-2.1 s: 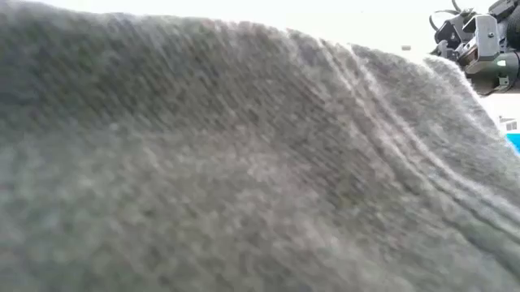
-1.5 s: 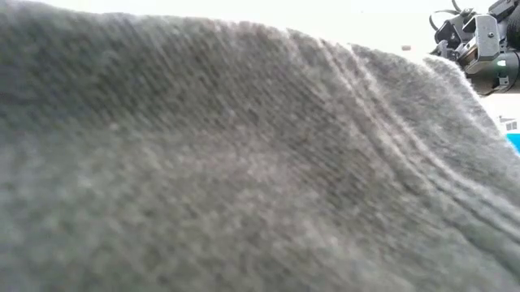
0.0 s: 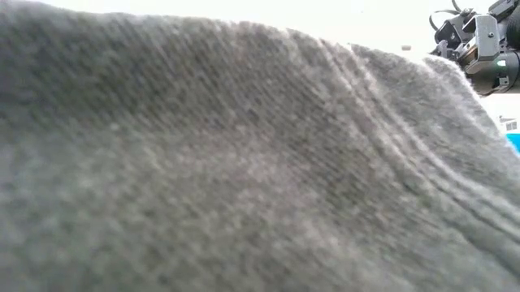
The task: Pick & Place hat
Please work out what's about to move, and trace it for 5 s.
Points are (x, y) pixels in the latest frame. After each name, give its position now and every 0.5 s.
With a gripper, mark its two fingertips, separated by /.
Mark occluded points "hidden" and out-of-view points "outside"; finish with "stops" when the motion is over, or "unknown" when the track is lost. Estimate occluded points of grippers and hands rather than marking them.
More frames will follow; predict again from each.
robot's right gripper: (382, 74)/(379, 78) (382, 74)/(379, 78) (382, 74)/(379, 78) (382, 66)/(379, 70) outside outside outside outside outside outside outside

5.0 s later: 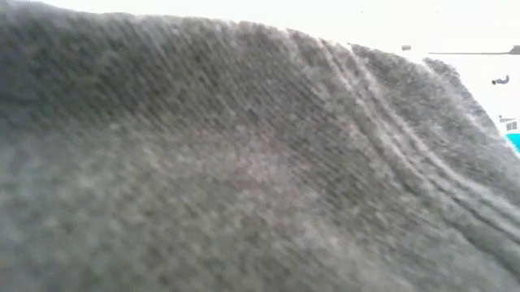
robot's right gripper: outside outside outside outside outside outside outside (418, 16)/(418, 16) (392, 90)/(392, 90) (393, 128)/(392, 129) (401, 123)/(382, 128)

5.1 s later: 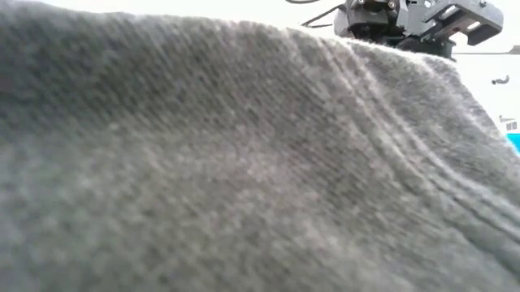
grey fabric cap: (244, 166) (244, 166) (244, 166) (244, 166) (244, 166) (244, 166) (244, 166) (236, 154) (282, 94) (328, 35) (361, 77)
robot's right gripper: (400, 119)/(378, 126) (351, 51)/(325, 63) outside outside (450, 31)/(356, 42) (493, 60)/(372, 72) (479, 104)/(374, 110) (430, 109)/(421, 109) outside outside (338, 49)/(338, 49)

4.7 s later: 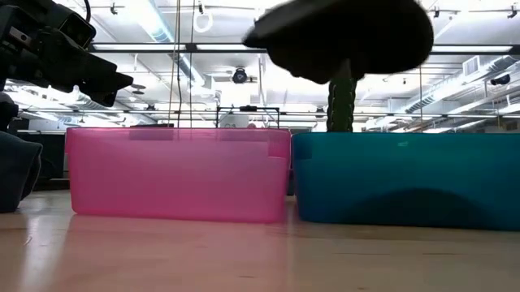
grey fabric cap: (341, 36) (374, 104) (377, 116) (388, 133) (385, 151) (382, 158) stops
robot's right gripper: (328, 10)/(328, 11) (358, 82)/(358, 82) (351, 92)/(351, 92) (364, 109)/(364, 109) (358, 108)/(358, 109) (362, 101)/(360, 103) (367, 67)/(360, 71) outside outside outside outside

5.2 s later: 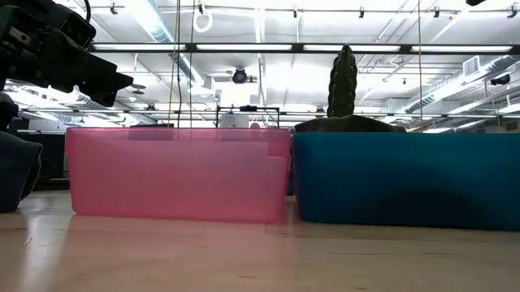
robot's left gripper: (132, 78)/(117, 66) (132, 78)/(117, 66) (132, 78)/(117, 66) (132, 78)/(117, 66) (132, 78)/(117, 66) (132, 77)/(117, 65) (136, 56)/(121, 39) outside outside outside (172, 61)/(174, 53)
robot's right gripper: outside outside outside/(425, 3) (423, 19)/(418, 24) (425, 48)/(415, 52) (425, 73)/(414, 74) (424, 63)/(414, 63) (424, 57)/(414, 57) stops

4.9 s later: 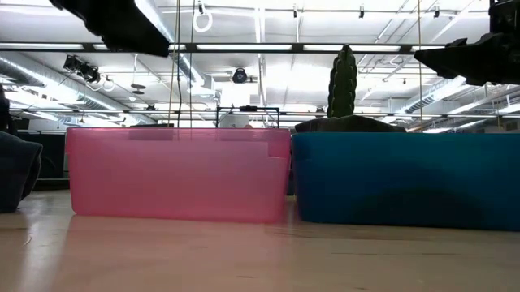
grey-brown baseball cap: hidden hidden hidden hidden hidden (197, 84) (273, 44) (344, 57) (360, 121) (359, 124) (358, 126)
robot's left gripper: (171, 54)/(172, 45) (158, 114)/(165, 109) (133, 144)/(141, 141) (123, 174)/(132, 173) (141, 148)/(141, 148) (193, 68)/(193, 68) (262, 21)/(262, 21) (325, 40)/(325, 40) (348, 114)/(348, 114) (349, 131)/(352, 129) (341, 104)/(352, 88)

